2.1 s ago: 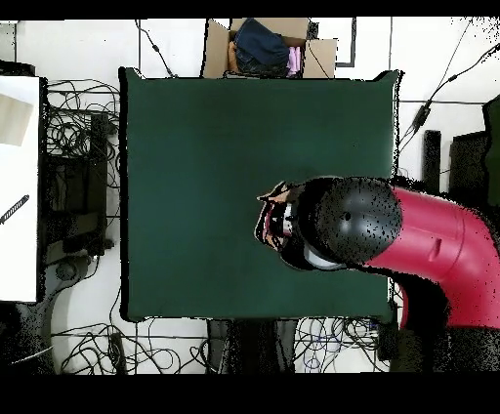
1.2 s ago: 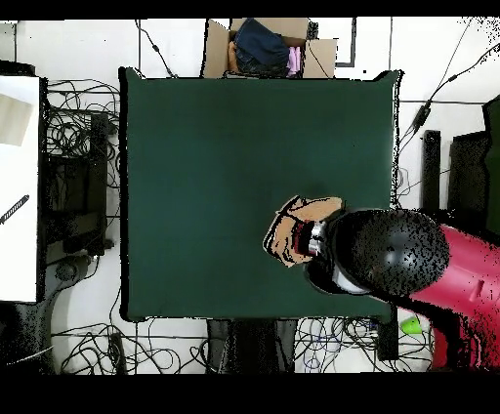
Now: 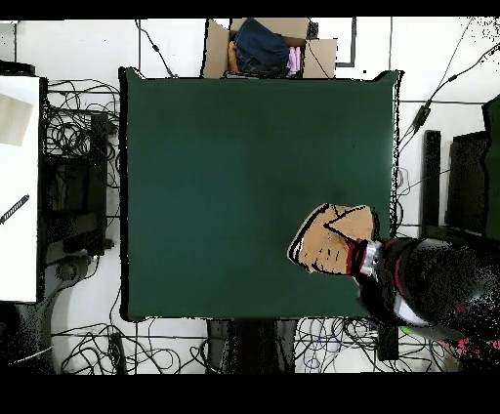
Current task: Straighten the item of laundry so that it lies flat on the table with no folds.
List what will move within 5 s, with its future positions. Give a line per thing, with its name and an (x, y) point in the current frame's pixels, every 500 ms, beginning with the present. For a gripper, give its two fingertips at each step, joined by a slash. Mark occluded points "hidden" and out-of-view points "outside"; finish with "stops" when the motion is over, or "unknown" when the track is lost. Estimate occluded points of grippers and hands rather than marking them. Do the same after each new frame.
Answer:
orange towel: (333, 237) (341, 248) (339, 247) (337, 256) (334, 271) (337, 281) (339, 284) (332, 283) (329, 284) (324, 285) (317, 285)
gripper: (371, 259)/(371, 259) (375, 267)/(375, 267) (376, 269)/(376, 269) (366, 282)/(366, 282) (366, 298)/(366, 298) (369, 309)/(369, 309) (366, 309)/(366, 309) (358, 309)/(358, 309) (356, 315)/(356, 315) (349, 316)/(349, 316) (332, 314)/(332, 314)

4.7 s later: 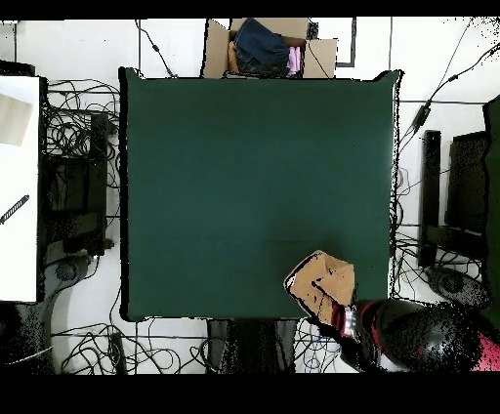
orange towel: (322, 285) (314, 284) (308, 282) (301, 281) (293, 281) (284, 280) (278, 278) (277, 276) (278, 273) (279, 269) (279, 264)
gripper: (345, 316)/(345, 316) (328, 312)/(328, 312) (316, 307)/(316, 307) (300, 304)/(300, 304) (282, 303)/(282, 303) (272, 295)/(272, 295) (262, 281)/(262, 281) (253, 266)/(253, 266) (250, 253)/(250, 253) (250, 244)/(250, 244) (251, 233)/(251, 233)

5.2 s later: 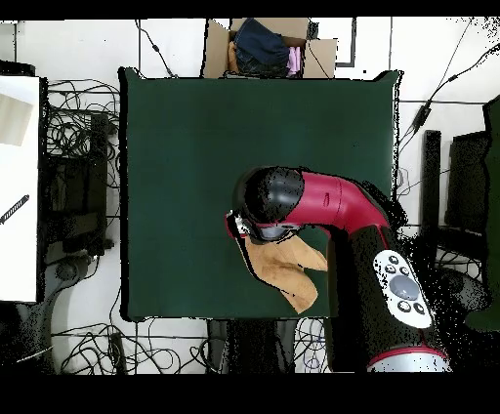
orange towel: (279, 262) (278, 261) (278, 259) (277, 258) (276, 256) (275, 255) (274, 255) (263, 247) stops
gripper: (251, 229)/(251, 229) (250, 225)/(250, 225) (251, 224)/(251, 224) (260, 217)/(260, 217) (261, 211)/(261, 211) (260, 211)/(261, 211) (253, 213)/(268, 208) (255, 210)/(270, 206) (257, 199)/(272, 195) (260, 196)/(276, 191) (283, 196)/(299, 192)

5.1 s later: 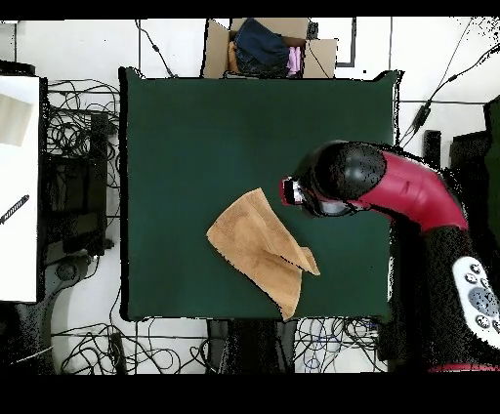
gripper: (294, 197)/(311, 194) (313, 217)/(330, 216) (299, 239)/(316, 239) (292, 257)/(308, 257) (293, 259)/(309, 259) (293, 262)/(308, 263) (286, 273)/(301, 274) (283, 283)/(297, 283) (288, 291)/(303, 290) (297, 296)/(312, 293) (303, 262)/(318, 258)

